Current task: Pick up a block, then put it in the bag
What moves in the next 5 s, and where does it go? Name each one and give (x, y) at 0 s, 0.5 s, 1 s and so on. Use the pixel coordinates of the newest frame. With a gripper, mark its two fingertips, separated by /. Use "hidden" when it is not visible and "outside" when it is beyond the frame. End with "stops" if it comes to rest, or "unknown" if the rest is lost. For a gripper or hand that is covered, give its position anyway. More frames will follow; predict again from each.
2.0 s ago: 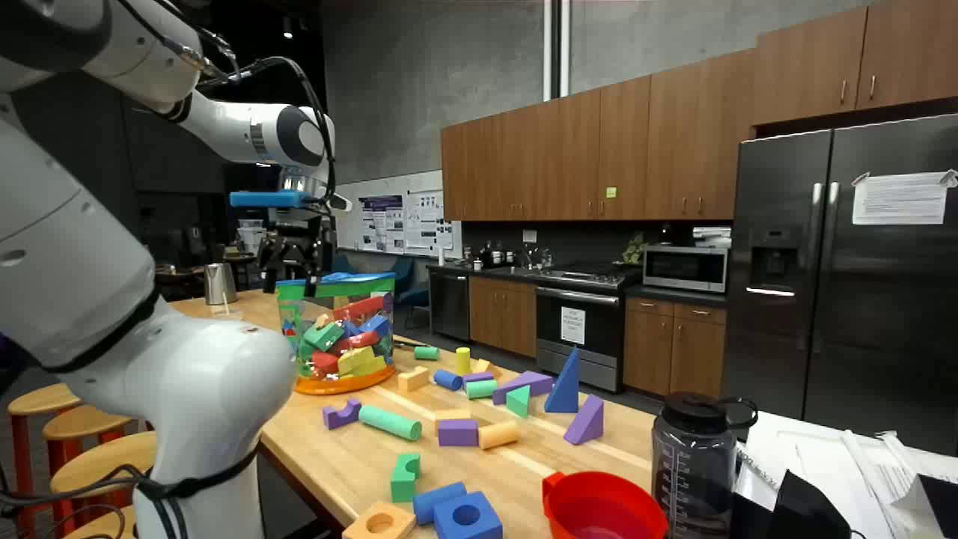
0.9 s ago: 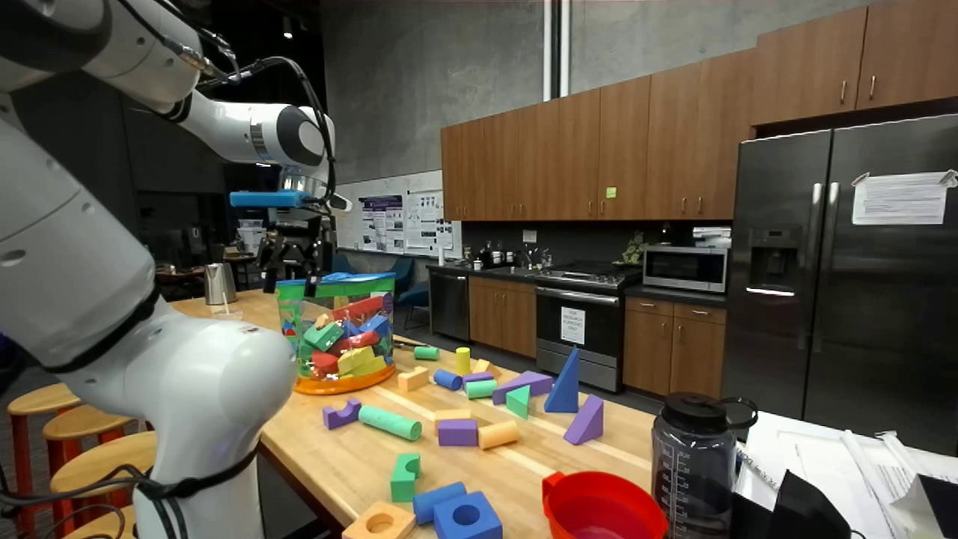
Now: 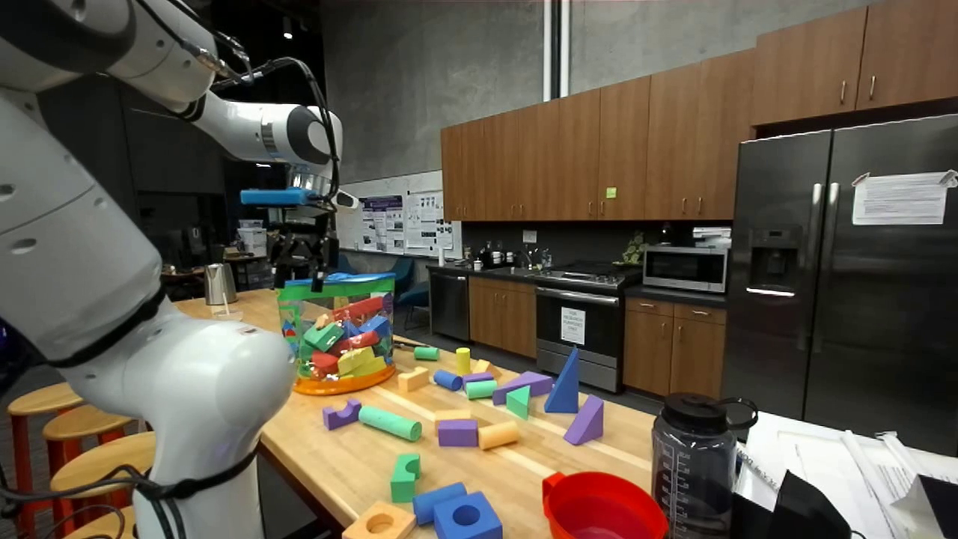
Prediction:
gripper: (317, 294)/(282, 289) (340, 287)/(310, 280) (366, 297)/(338, 289) (383, 308)/(355, 300) (382, 316)/(354, 307) (387, 323)/(359, 316) (387, 323)/(360, 318) (387, 321)/(359, 316) (399, 326)/(373, 321) (427, 350)/(403, 347) (426, 362)/(401, 361)

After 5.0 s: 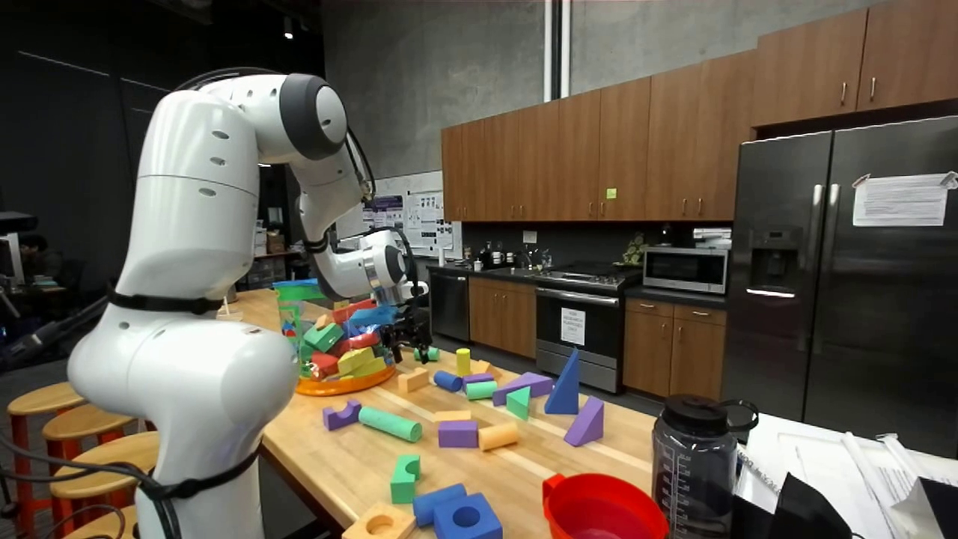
gripper: (426, 362)/(401, 361) (420, 362)/(396, 359) (417, 367)/(393, 364) (422, 370)/(398, 367) (424, 370)/(400, 367) (423, 370)/(400, 367) (423, 369)/(400, 366) (423, 370)/(399, 367) (428, 374)/(406, 371) (428, 375)/(417, 374) (432, 374)/(421, 373)

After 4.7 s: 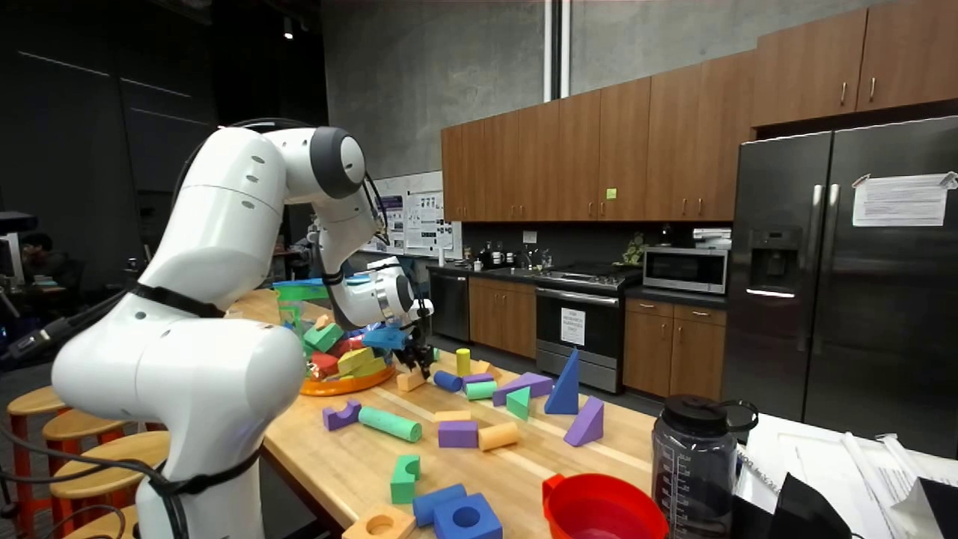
orange rectangular block: (412, 379) (405, 355) (399, 331) (388, 298) (374, 270) (365, 273) (360, 293) (358, 314) (362, 325) stops
gripper: (428, 375)/(417, 374) (434, 372)/(423, 371) (421, 341)/(411, 341) (404, 294)/(393, 294) (390, 264)/(379, 265) (369, 249)/(357, 249) (353, 277)/(336, 276) (370, 289)/(343, 289) (370, 290)/(343, 290) (366, 265)/(339, 264) (395, 234)/(370, 232)

